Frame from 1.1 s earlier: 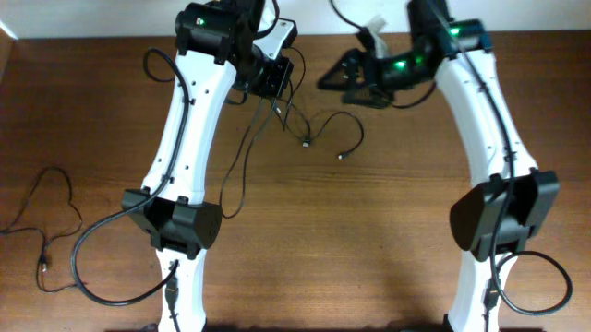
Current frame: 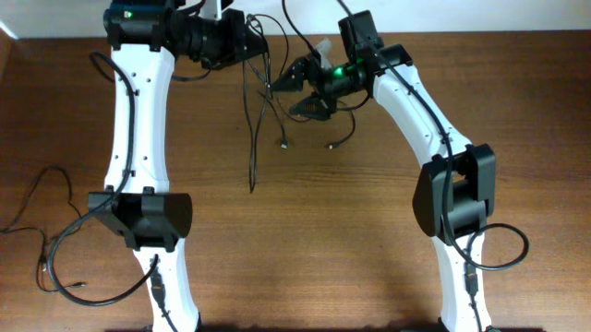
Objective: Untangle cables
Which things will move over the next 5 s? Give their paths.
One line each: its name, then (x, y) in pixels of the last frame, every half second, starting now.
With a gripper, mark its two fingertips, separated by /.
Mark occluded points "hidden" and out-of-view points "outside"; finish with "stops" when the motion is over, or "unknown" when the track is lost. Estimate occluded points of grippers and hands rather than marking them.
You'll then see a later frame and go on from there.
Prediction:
black cable with long folded loop: (256, 106) (210, 123) (223, 143) (247, 151) (235, 153) (92, 109) (78, 148) (75, 146) (71, 144) stops
thin curly black cable: (299, 100) (270, 112) (284, 130) (303, 138) (301, 140) (290, 152) (290, 152) (249, 121) (208, 90) (163, 70) (117, 92)
robot's left gripper: (266, 47)/(266, 47) (250, 47)/(250, 47) (276, 121)/(276, 121) (284, 110)/(284, 110) (273, 107)/(273, 107) (89, 22)/(89, 22) (30, 139)/(48, 102) (237, 97)/(278, 105) (309, 107)/(313, 108) outside (107, 51)/(146, 42)
robot's right gripper: (270, 89)/(286, 110) (257, 106)/(257, 106) (366, 103)/(366, 103) (295, 92)/(306, 96) (283, 96)/(288, 99) (320, 107)/(322, 108) (325, 114)/(328, 115) (416, 91)/(446, 107) (416, 94)/(449, 108) (404, 98)/(439, 110) (392, 114)/(427, 124)

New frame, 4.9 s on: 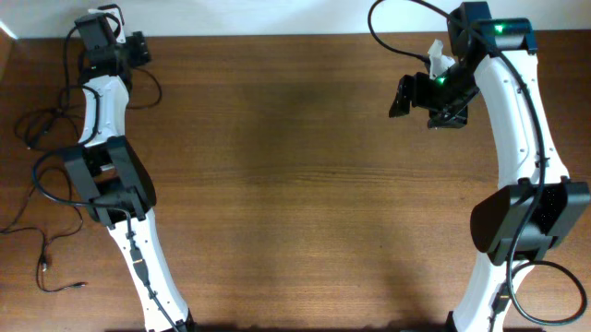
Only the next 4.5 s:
robot's left gripper: (109, 46)/(141, 41) (68, 39)/(129, 28) (80, 68)/(139, 57) (80, 68)/(139, 57) (80, 68)/(139, 58) (121, 65)/(178, 61) (158, 181)/(211, 183) (172, 204)/(221, 207) stops
robot's right gripper: (392, 114)/(427, 124) (429, 86)/(482, 94) (468, 82)/(534, 85) (434, 194)/(485, 191) (427, 201)/(475, 198) stops

